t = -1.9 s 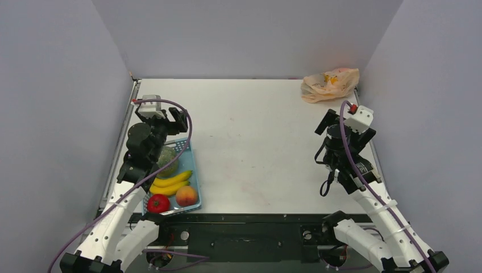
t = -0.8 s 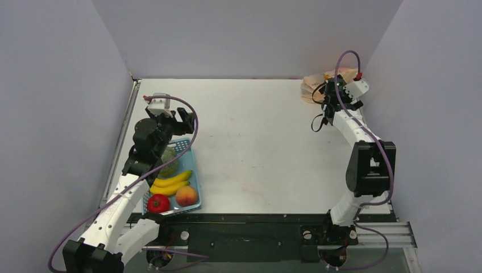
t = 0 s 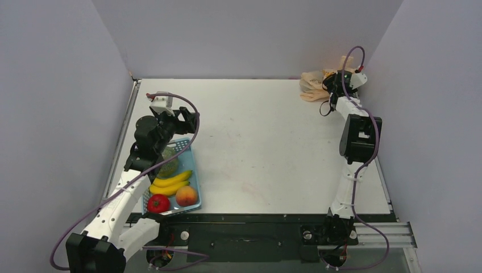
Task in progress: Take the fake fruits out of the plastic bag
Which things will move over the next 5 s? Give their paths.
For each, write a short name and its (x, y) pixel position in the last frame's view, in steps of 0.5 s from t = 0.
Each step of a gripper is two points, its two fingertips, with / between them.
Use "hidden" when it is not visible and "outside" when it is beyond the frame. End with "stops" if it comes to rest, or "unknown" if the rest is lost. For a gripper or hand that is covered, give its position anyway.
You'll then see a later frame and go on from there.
peach plastic bag with banana print: (327, 84) (326, 87) (325, 107) (318, 129) (303, 147) (277, 159) (266, 164) (265, 163) (263, 165) (261, 168) (260, 170)
robot's left gripper: (181, 111)/(198, 113) (191, 114)/(206, 117) (204, 120)/(219, 126) (216, 125)/(230, 134) (231, 133)/(244, 144) (247, 150)/(258, 161) (254, 154)/(264, 165) (262, 158)/(263, 159) (258, 158)/(263, 163) (250, 149)/(257, 155) (260, 135)/(270, 138)
robot's right gripper: (329, 81)/(335, 90) (325, 101)/(325, 101) (326, 120)/(326, 120) (323, 133)/(323, 133) (307, 146)/(307, 146) (270, 157)/(275, 157) (276, 151)/(288, 153) (274, 156)/(282, 157) (267, 162)/(267, 162) (263, 167)/(266, 167) (273, 156)/(281, 158)

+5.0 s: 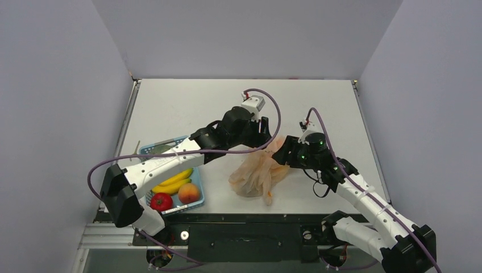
peach plastic bag with banana print: (260, 170) (261, 173) (261, 176) (261, 176) (263, 174) (265, 176) (260, 182) stops
robot's left gripper: (260, 135)/(270, 139) (256, 163)/(257, 163) (260, 168)/(260, 168) (260, 166)/(260, 166) (241, 167)/(241, 167) (231, 172)/(231, 172) (232, 177)/(232, 177) stops
robot's right gripper: (273, 156)/(281, 158) (273, 159)/(281, 163) (275, 165)/(280, 169) (274, 166)/(274, 166) (289, 154)/(289, 154) (307, 157)/(307, 157) (274, 158)/(284, 155) (267, 175)/(280, 167) (267, 170)/(278, 161) (265, 171)/(269, 165) (275, 158)/(275, 158)

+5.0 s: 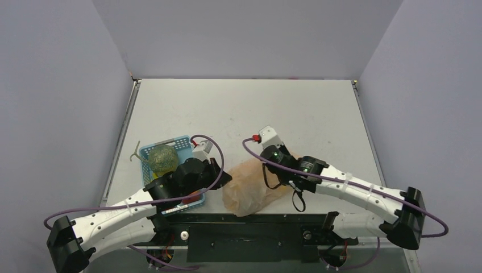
peach plastic bag with banana print: (259, 184) (265, 179) (263, 182) (261, 183) (262, 186) (263, 187) (263, 187) (262, 182) (267, 165) (277, 135) (272, 142)
robot's left gripper: (231, 177)/(231, 177) (230, 181)/(230, 181) (225, 179)/(233, 181) (263, 150)/(273, 153) (285, 168)/(295, 174) (295, 168)/(305, 174) (295, 173)/(299, 176) (279, 152)/(279, 152) (249, 113)/(249, 113) (236, 108)/(236, 108) (227, 157)/(227, 157)
robot's right gripper: (277, 156)/(277, 156) (311, 149)/(311, 149) (305, 153)/(305, 153) (296, 153)/(296, 153) (299, 154)/(299, 154) (301, 154)/(301, 154) (302, 155)/(302, 155) (302, 152)/(302, 152) (325, 130)/(325, 130) (337, 126)/(337, 126) (315, 155)/(324, 159)

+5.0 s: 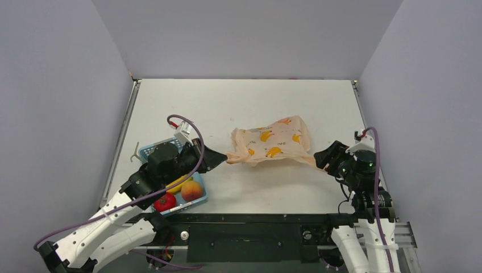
peach plastic bag with banana print: (271, 143) (271, 147) (271, 147) (271, 146) (270, 145) (269, 142) (269, 138) (269, 138) (270, 137) (274, 136) (274, 132)
robot's left gripper: (227, 157)/(227, 157) (229, 164)/(229, 164) (230, 164)/(230, 164) (231, 162)/(231, 162) (232, 159)/(232, 159) (227, 154)/(235, 155) (260, 124)/(271, 130) (273, 129)/(283, 136) (279, 129)/(279, 129) (282, 124)/(282, 124) (271, 107)/(271, 107)
robot's right gripper: (315, 154)/(325, 158) (289, 160)/(301, 158) (263, 170)/(271, 177) (266, 157)/(271, 166) (291, 162)/(294, 168) (292, 155)/(298, 161) (296, 141)/(300, 144) (293, 137)/(296, 140) (289, 138)/(296, 146) (282, 137)/(288, 147) (291, 146)/(291, 146)

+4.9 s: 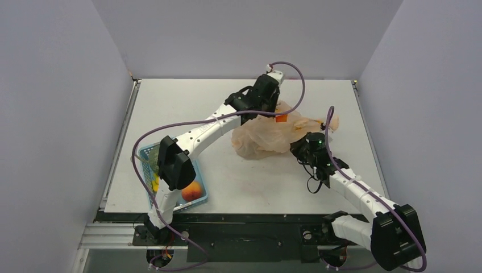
peach plastic bag with banana print: (273, 133) (276, 125) (280, 121) (281, 123) (281, 124) (282, 124) (281, 124) (280, 124) (280, 124) (282, 123) (282, 119)
robot's left gripper: (272, 109)/(272, 109) (233, 82)/(233, 82) (243, 91)/(250, 90) (258, 105)/(269, 107) (277, 116)/(289, 111) (271, 132)/(282, 125) (264, 141)/(274, 133) (268, 137)/(281, 130) (262, 127)/(273, 117) (270, 129)/(272, 127) (257, 139)/(257, 139)
robot's right gripper: (289, 145)/(289, 145) (328, 136)/(328, 136) (315, 138)/(320, 141) (312, 125)/(329, 131) (307, 117)/(325, 121) (298, 108)/(315, 106) (288, 111)/(304, 106) (287, 112)/(303, 106) (286, 113)/(303, 105) (286, 116)/(302, 109) (309, 90)/(309, 90)

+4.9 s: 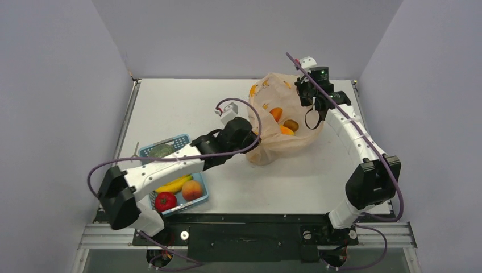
peach plastic bag with banana print: (282, 118) (282, 122) (281, 125) (281, 126) (283, 126) (284, 128) stops
yellow-orange fake fruit: (286, 133) (285, 136) (284, 140) (284, 141) (284, 142) (284, 145) (285, 148) (286, 146) (289, 139) (290, 136) hidden
robot's left gripper: (260, 139)/(260, 139) (260, 150)/(260, 150) (264, 150)/(264, 150) (266, 152)/(266, 152) (265, 154)/(265, 154) (268, 155)/(268, 155) (268, 159)/(268, 159) (260, 161)/(264, 159) (222, 150)/(231, 149) (181, 132)/(195, 131) (255, 142)/(266, 140)
robot's right gripper: (302, 96)/(302, 96) (306, 88)/(307, 88) (308, 98)/(326, 98) (289, 121)/(293, 120) (276, 137)/(285, 136) (266, 147)/(279, 146) (262, 146)/(274, 145) (266, 145)/(277, 144) (282, 130)/(282, 130) (290, 117)/(291, 117) (280, 138)/(291, 137)

